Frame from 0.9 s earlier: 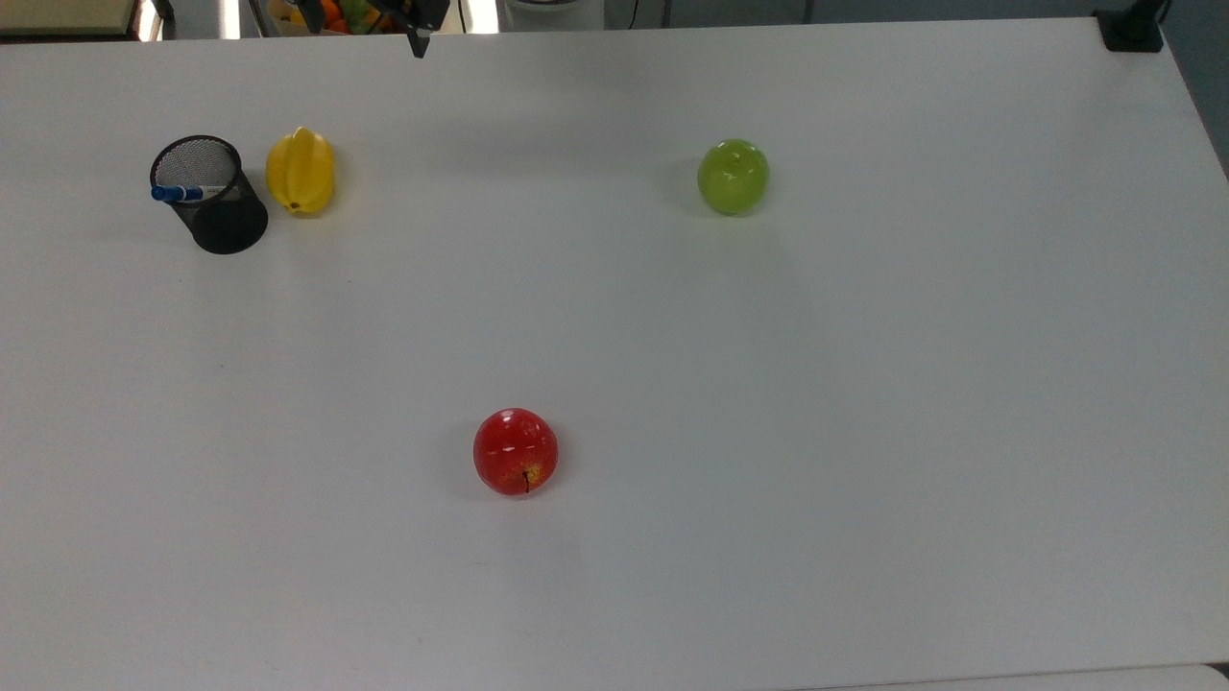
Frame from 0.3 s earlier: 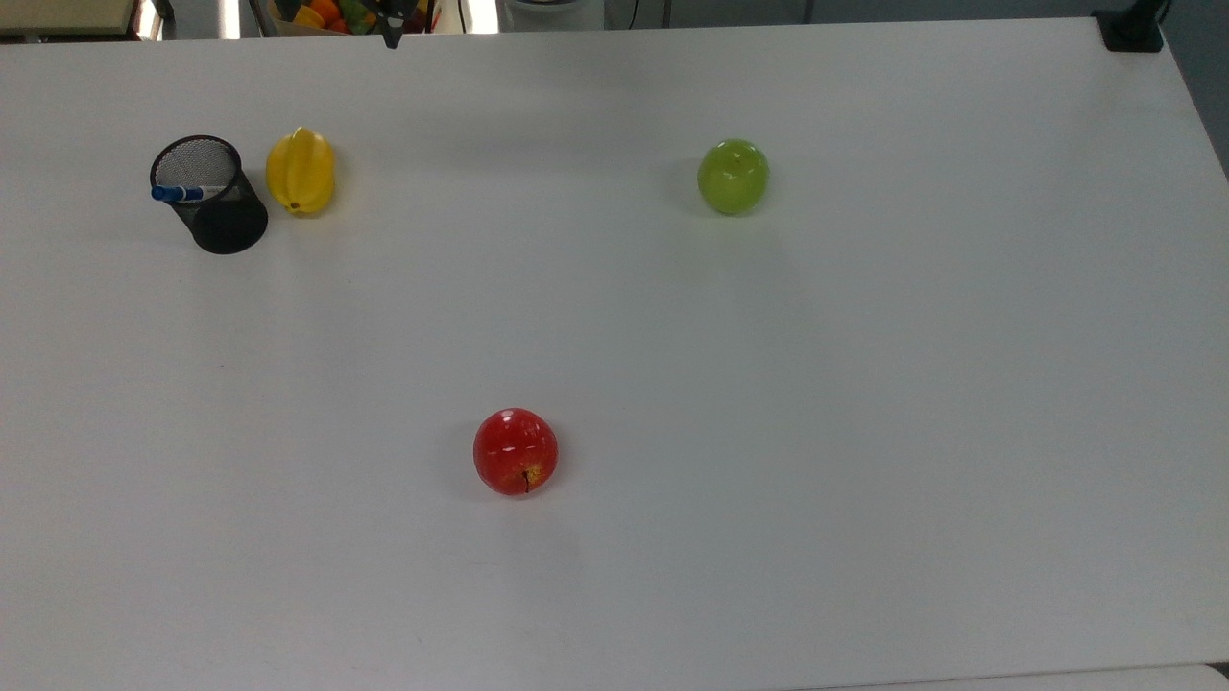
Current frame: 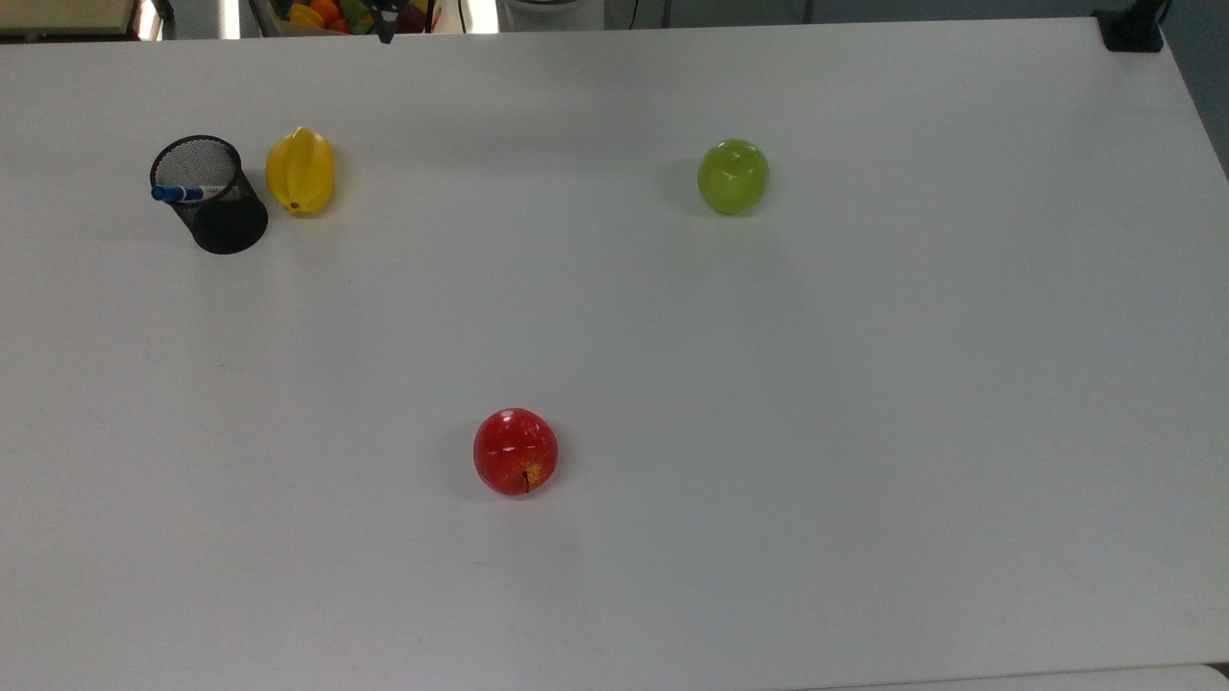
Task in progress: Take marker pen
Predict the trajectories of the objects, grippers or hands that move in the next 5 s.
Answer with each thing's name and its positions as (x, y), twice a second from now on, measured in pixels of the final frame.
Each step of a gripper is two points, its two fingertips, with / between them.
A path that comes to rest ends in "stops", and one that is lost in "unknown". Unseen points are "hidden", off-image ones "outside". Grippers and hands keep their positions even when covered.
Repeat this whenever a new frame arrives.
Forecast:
blue and white marker pen: (196, 194) (196, 194) (196, 194) (196, 194) (196, 194) (196, 194) (196, 194) (199, 194) (200, 190) (190, 167) (211, 127)
gripper: (291, 12)/(385, 36) (283, 6)/(379, 32) (268, 4)/(362, 31) (146, 21)/(233, 54) (93, 96)/(171, 133) (113, 154)/(171, 180) (130, 184)/(172, 202) (142, 194)/(178, 209) (158, 202)/(173, 208) (128, 175)/(144, 180) (148, 116)/(166, 120)

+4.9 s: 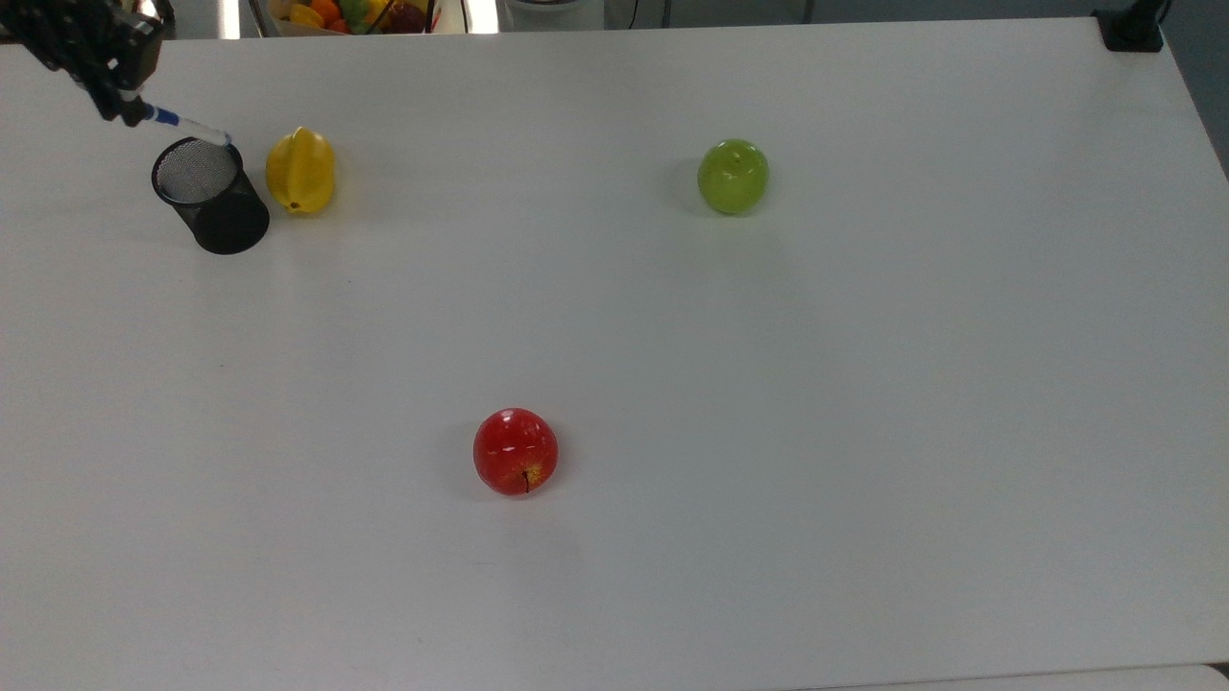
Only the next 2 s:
blue and white marker pen: (181, 123) (372, 149) hidden hidden (540, 186)
gripper: (120, 116)/(138, 121) (329, 160)/(347, 161) (453, 214)/(469, 215) (533, 206)/(548, 206) (513, 204)/(563, 206)

